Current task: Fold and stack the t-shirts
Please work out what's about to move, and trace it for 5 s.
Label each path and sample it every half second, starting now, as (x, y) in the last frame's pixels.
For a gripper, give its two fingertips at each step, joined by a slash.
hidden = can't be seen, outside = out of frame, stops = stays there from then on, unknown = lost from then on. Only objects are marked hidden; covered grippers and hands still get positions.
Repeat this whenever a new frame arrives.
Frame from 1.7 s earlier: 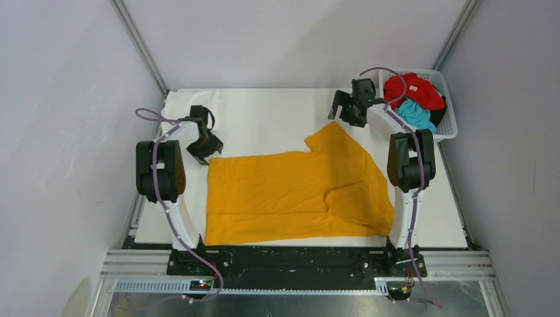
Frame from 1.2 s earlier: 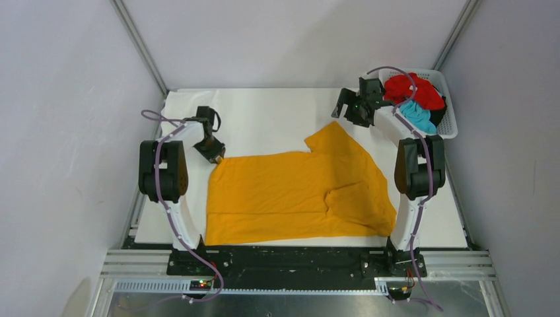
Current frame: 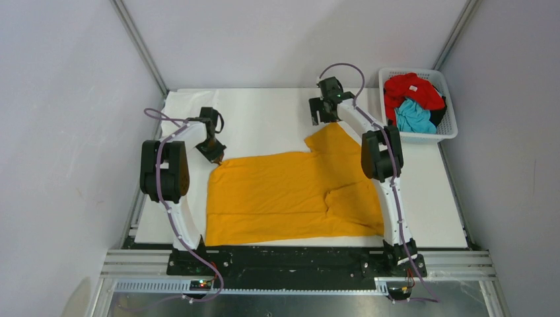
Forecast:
orange t-shirt: (302, 193) (302, 193) (302, 193) (302, 194) (302, 197) (302, 206) (302, 209) (301, 209) (300, 209) (298, 201) (296, 182)
robot's left gripper: (219, 163)/(219, 163) (219, 163)/(219, 163) (219, 162)/(219, 162) (220, 159)/(220, 159) (218, 175)/(218, 175) (217, 191)/(217, 191) (214, 197)/(215, 196) (191, 213)/(211, 195) (211, 192)/(233, 178) (222, 198)/(244, 187) (230, 204)/(251, 192)
robot's right gripper: (317, 124)/(335, 121) (326, 128)/(336, 127) (331, 127)/(331, 127) (337, 126)/(337, 126) (344, 144)/(344, 144) (357, 167)/(357, 167) (360, 190)/(360, 190) (354, 218)/(375, 219) (339, 194)/(363, 203) (344, 181)/(363, 194) (324, 125)/(341, 135)

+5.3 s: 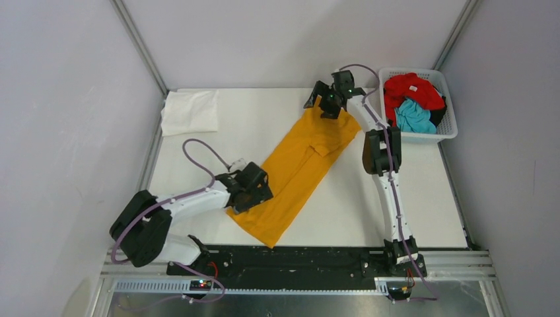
orange t-shirt: (297, 172) (298, 173) (299, 174) (299, 174) (299, 174) (299, 174) (300, 166) (300, 153) (300, 148) stops
robot's left gripper: (248, 208)/(269, 198) (274, 224)/(296, 215) (252, 228)/(277, 222) (242, 240)/(263, 241) (260, 243)/(264, 243) (262, 243)/(263, 243) (268, 224)/(268, 224) (275, 173)/(276, 173) (276, 151)/(276, 150) (274, 150)/(279, 150) (255, 156)/(277, 152)
robot's right gripper: (304, 108)/(321, 116) (279, 103)/(294, 110) (289, 99)/(308, 101) (312, 206)/(335, 204) (314, 249)/(331, 244) (314, 250)/(321, 249) (316, 236)/(316, 236) (319, 193)/(319, 193) (319, 166)/(319, 166) (319, 162)/(319, 163) (312, 157)/(330, 163)

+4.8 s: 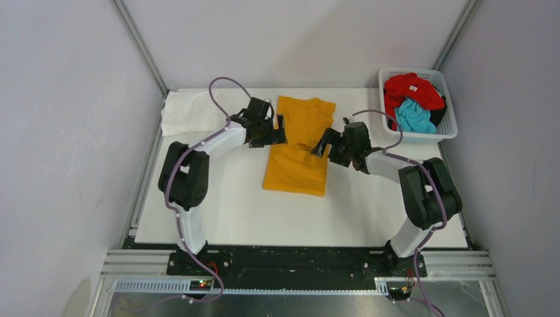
orange t-shirt: (300, 146) (300, 146) (300, 146) (300, 146) (301, 153) (301, 172) (300, 178) (302, 164) (301, 157) (302, 154) (303, 153)
robot's left gripper: (265, 145)/(286, 142) (246, 184)/(268, 179) (259, 188)/(269, 185) (268, 188)/(268, 188) (265, 190)/(265, 190) (265, 225)/(265, 225) (266, 219)/(266, 219) (268, 158)/(268, 158) (270, 131)/(270, 131) (279, 125)/(279, 125) (270, 121)/(291, 118)
robot's right gripper: (312, 152)/(329, 159) (315, 181)/(335, 186) (318, 191)/(333, 196) (317, 190)/(324, 193) (318, 197)/(318, 197) (321, 230)/(321, 230) (326, 227)/(326, 227) (333, 172)/(333, 172) (332, 147)/(332, 147) (334, 142)/(334, 142) (332, 126)/(344, 139)

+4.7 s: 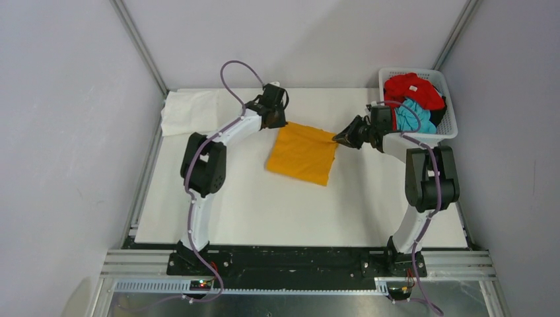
orange t-shirt: (303, 153) (304, 153) (304, 153) (306, 161) (304, 163) (303, 163) (304, 162) (276, 151) (249, 119) (225, 102) (211, 89)
robot's left gripper: (279, 124)/(283, 124) (278, 121)/(299, 118) (288, 126)/(308, 121) (279, 141)/(299, 135) (263, 141)/(285, 134) (264, 168)/(284, 163) (281, 165)/(283, 165) (257, 145)/(257, 145) (230, 105)/(230, 105) (214, 88)/(214, 88) (205, 73)/(205, 73)
robot's right gripper: (334, 138)/(335, 139) (327, 123)/(341, 136) (318, 125)/(328, 139) (314, 128)/(325, 141) (329, 120)/(345, 131) (352, 142)/(370, 154) (356, 143)/(375, 156) (361, 144)/(380, 157) (364, 143)/(383, 155) stops

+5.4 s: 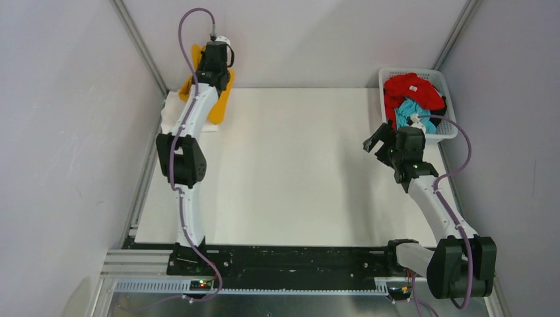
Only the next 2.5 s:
orange t-shirt: (207, 86) (195, 100) (189, 105) stops
robot's left gripper: (198, 73)/(198, 73) (185, 88)/(185, 88) (169, 94)/(176, 95) (162, 98)/(184, 98) (191, 99)/(216, 92) (214, 177)/(240, 173)
robot's right gripper: (366, 143)/(386, 155) (367, 142)/(387, 155) (365, 145)/(385, 158) (364, 146)/(385, 158) (370, 147)/(391, 160) (368, 176)/(388, 188)

